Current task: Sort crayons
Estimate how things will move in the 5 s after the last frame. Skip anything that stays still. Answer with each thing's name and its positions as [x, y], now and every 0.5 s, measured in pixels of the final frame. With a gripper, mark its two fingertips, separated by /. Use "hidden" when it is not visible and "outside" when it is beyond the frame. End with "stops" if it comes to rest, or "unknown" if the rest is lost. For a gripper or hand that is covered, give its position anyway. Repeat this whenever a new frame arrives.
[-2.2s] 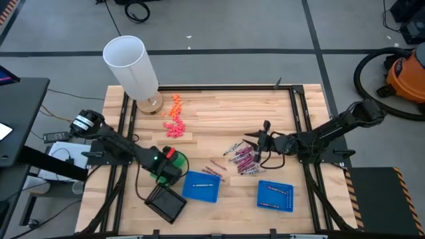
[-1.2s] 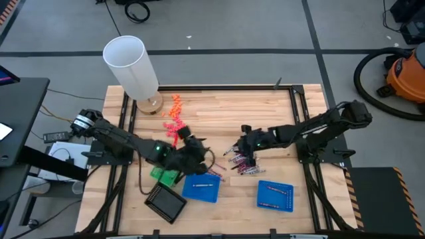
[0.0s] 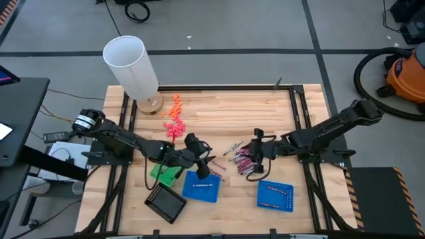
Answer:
robot's left gripper: [212, 149]/[216, 156] [213, 148]/[217, 154] [215, 154]/[219, 160] [224, 152]/[227, 158] [228, 144]/[232, 150] [228, 145]/[232, 151] [225, 149]/[227, 153] [220, 147]/[220, 147] [209, 157]/[209, 157] [189, 167]/[189, 168] [170, 166]/[171, 167]

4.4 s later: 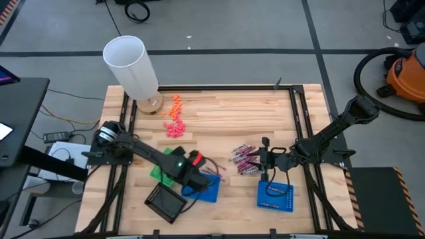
robot's left gripper: [193, 166]/[194, 166] [174, 167]/[174, 167] [165, 164]/[165, 164] [168, 168]/[169, 169] [178, 161]/[183, 167] [188, 157]/[193, 164] [191, 159]/[195, 166] [192, 159]/[197, 166] [194, 160]/[198, 167] [194, 160]/[198, 167] [196, 152]/[200, 158]
robot's right gripper: [246, 161]/[246, 156] [246, 162]/[246, 156] [246, 160]/[246, 154] [244, 165]/[243, 159] [243, 166]/[242, 161] [228, 170]/[229, 164] [224, 172]/[224, 166] [226, 168]/[226, 165] [229, 164]/[229, 163] [235, 162]/[235, 161] [262, 183]/[261, 182]

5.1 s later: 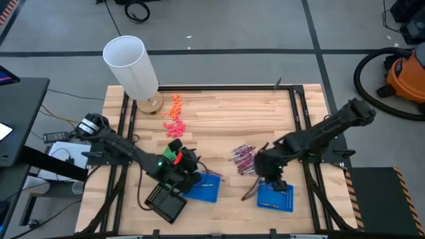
robot's left gripper: [197, 148]/[201, 155] [214, 155]/[216, 163] [218, 159]/[219, 167] [219, 155]/[221, 162] [217, 160]/[219, 167] [213, 155]/[214, 162] [214, 148]/[216, 155] [223, 147]/[226, 153] [234, 139]/[237, 144] [236, 142]/[239, 148] [235, 143]/[238, 148]
robot's right gripper: [267, 184]/[266, 183] [282, 190]/[282, 189] [288, 192]/[287, 189] [269, 172]/[269, 168] [248, 159]/[247, 155] [238, 139]/[238, 135] [238, 132]/[238, 129] [239, 135]/[239, 131] [239, 134]/[239, 130] [239, 135]/[239, 131] [243, 137]/[244, 133]

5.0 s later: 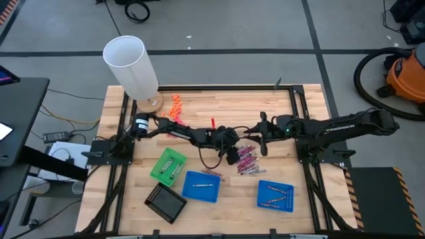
robot's left gripper: [235, 143]/[238, 148] [231, 146]/[232, 148] [224, 144]/[224, 144] [217, 147]/[217, 148] [203, 188]/[203, 188] [202, 177]/[203, 178] [202, 184]/[202, 185] [202, 179]/[202, 185] [222, 166]/[222, 173] [239, 163]/[239, 170] [237, 173]/[236, 180]
robot's right gripper: [243, 137]/[244, 133] [247, 140]/[247, 136] [249, 142]/[248, 138] [251, 144]/[250, 140] [245, 149]/[245, 145] [241, 149]/[240, 145] [241, 147]/[241, 143] [241, 148]/[241, 144] [242, 152]/[242, 148] [243, 151]/[243, 148] [251, 155]/[251, 151]

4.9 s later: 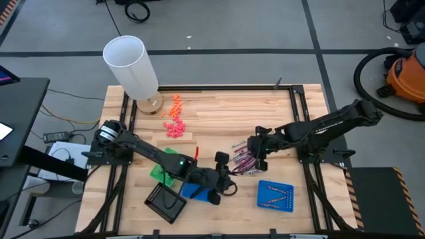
white crayon: [239, 144] [239, 144] [239, 144] [239, 144] hidden hidden hidden hidden [228, 165] stops
robot's left gripper: [237, 173]/[236, 181] [233, 173]/[232, 180] [230, 179]/[229, 186] [221, 175]/[220, 183] [217, 172]/[217, 180] [215, 164]/[217, 172] [211, 159]/[213, 167] [217, 163]/[218, 171] [222, 161]/[223, 170] [223, 163]/[224, 166] [221, 165]/[222, 166]
robot's right gripper: [248, 154]/[248, 150] [248, 156]/[248, 153] [240, 146]/[240, 142] [240, 143]/[239, 139] [242, 144]/[242, 141] [242, 142]/[242, 141] [237, 152]/[237, 151] [230, 167]/[229, 166] [229, 167]/[228, 166] [228, 167]/[228, 166] [234, 170]/[233, 165]

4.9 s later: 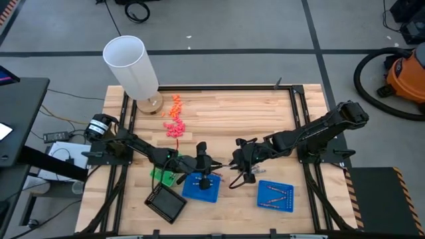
white crayon: [227, 165] [217, 171] [205, 180] hidden hidden [197, 195] stops
robot's left gripper: [222, 164]/[222, 166] [219, 169]/[219, 170] [202, 180]/[202, 181] [200, 175]/[200, 177] [201, 180]/[201, 182] [206, 175]/[207, 181] [215, 155]/[216, 161] [229, 149]/[230, 154] [230, 145]/[232, 150] [220, 147]/[222, 152] [218, 146]/[221, 153]
robot's right gripper: [230, 169]/[230, 166] [238, 169]/[237, 162] [237, 164]/[236, 158] [237, 150]/[237, 144] [235, 143]/[234, 137] [235, 140]/[234, 135] [236, 141]/[236, 135] [243, 145]/[242, 139] [245, 148]/[244, 143] [245, 147]/[245, 144] [244, 142]/[244, 141]

